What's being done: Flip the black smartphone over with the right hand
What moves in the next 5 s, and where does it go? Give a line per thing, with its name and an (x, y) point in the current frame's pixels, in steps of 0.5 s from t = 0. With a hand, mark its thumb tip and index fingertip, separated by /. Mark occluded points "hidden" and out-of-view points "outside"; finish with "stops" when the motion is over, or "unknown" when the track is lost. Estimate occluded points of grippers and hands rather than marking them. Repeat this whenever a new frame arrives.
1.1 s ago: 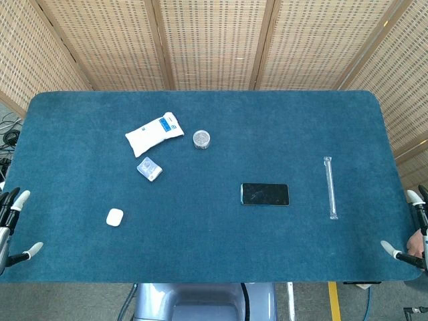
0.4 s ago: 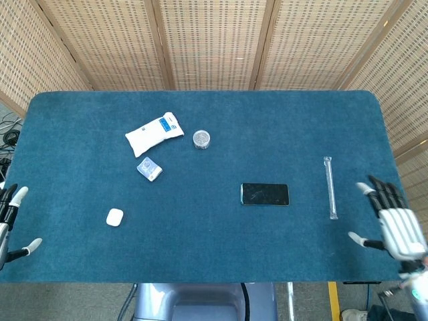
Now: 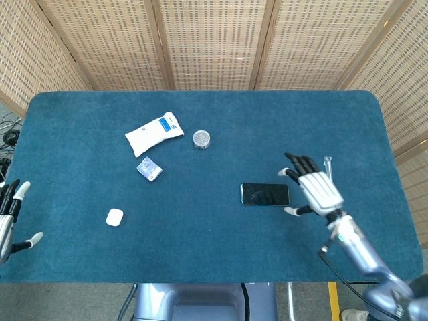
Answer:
black smartphone with light blue back: (265, 195) (265, 195) (265, 195) (265, 195) (265, 195) (263, 194) (259, 192) (257, 189) (265, 190) (281, 201) (281, 201)
right robot hand: (285, 209)/(279, 174) (258, 203)/(254, 173) (251, 203)/(248, 176) (251, 206)/(248, 179) (252, 207)/(250, 181) (251, 207)/(250, 181) (247, 204)/(245, 178) (248, 202)/(248, 175) (269, 204)/(271, 174) (320, 218)/(322, 174) (351, 228)/(356, 178)

